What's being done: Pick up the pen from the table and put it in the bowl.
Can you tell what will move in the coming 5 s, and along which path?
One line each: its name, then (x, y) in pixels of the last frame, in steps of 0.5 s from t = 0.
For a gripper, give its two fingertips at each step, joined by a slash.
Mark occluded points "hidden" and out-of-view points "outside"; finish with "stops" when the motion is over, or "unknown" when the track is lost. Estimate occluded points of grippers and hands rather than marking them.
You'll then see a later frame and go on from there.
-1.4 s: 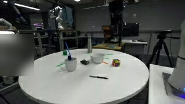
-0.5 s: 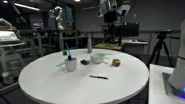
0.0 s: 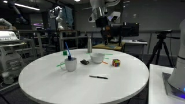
gripper: (105, 45)/(106, 46) (101, 49)/(103, 51) (100, 51)/(102, 52) (102, 54)/(104, 56) (110, 68)/(113, 72) (109, 69)/(111, 73) (106, 67)/(107, 72) (104, 65)/(105, 71) (103, 67)/(104, 72) (101, 70)/(103, 74) (98, 71)/(99, 75)

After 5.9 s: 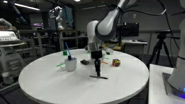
black and silver pen: (99, 77) (99, 77) (99, 77) (99, 77) (99, 77) (99, 77) (99, 77) (99, 77) (98, 76) (98, 75) (95, 73)
gripper: (99, 72)/(99, 77) (99, 72)/(99, 78) (99, 73)/(99, 78) (99, 72)/(98, 78) (98, 73)/(97, 80) (99, 74)/(98, 80) (99, 74)/(98, 80) (98, 76)/(97, 79) (97, 77)/(97, 78) (97, 76)/(97, 78) (95, 74)/(94, 75)

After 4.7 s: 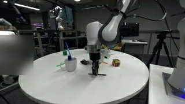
black and silver pen: (97, 74) (93, 72) (88, 67) (86, 59) (88, 55) (92, 51) (97, 48) (98, 48) (98, 50) (99, 53) (99, 53)
gripper: (96, 75)/(96, 77) (93, 73)/(92, 74) (87, 68)/(86, 69) (85, 60)/(84, 61) (88, 55)/(87, 56) (92, 52)/(91, 53) (98, 48)/(96, 49) (99, 48)/(98, 49) (99, 50)/(98, 51) (100, 54)/(99, 54) (100, 53)/(99, 54)

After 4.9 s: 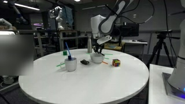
black and silver pen: (99, 53) (99, 53) (99, 53) (99, 53) (99, 53) (99, 53) (99, 54) (99, 54) (99, 54) (97, 50) (96, 50)
gripper: (100, 53)/(99, 54) (100, 54)/(98, 54) (99, 54)/(98, 54) (99, 54)/(98, 54) (99, 54)/(98, 54) (99, 54)/(98, 54) (99, 54)/(98, 55) (100, 55)/(99, 55) (100, 54)/(98, 55) (98, 51)/(97, 52) (95, 48)/(93, 49)

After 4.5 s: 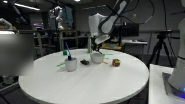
black and silver pen: (97, 50) (96, 50) (95, 49) (95, 49) (95, 51) (96, 53) (96, 54) (96, 56) stops
gripper: (98, 51)/(97, 52) (94, 48)/(93, 48) (94, 47)/(93, 48) (96, 50)/(94, 51) (96, 52)/(95, 52) (97, 53)/(95, 54) (97, 54)/(96, 55) (99, 54)/(95, 56) (101, 53)/(93, 56) (100, 49)/(93, 52) (100, 42)/(93, 44)

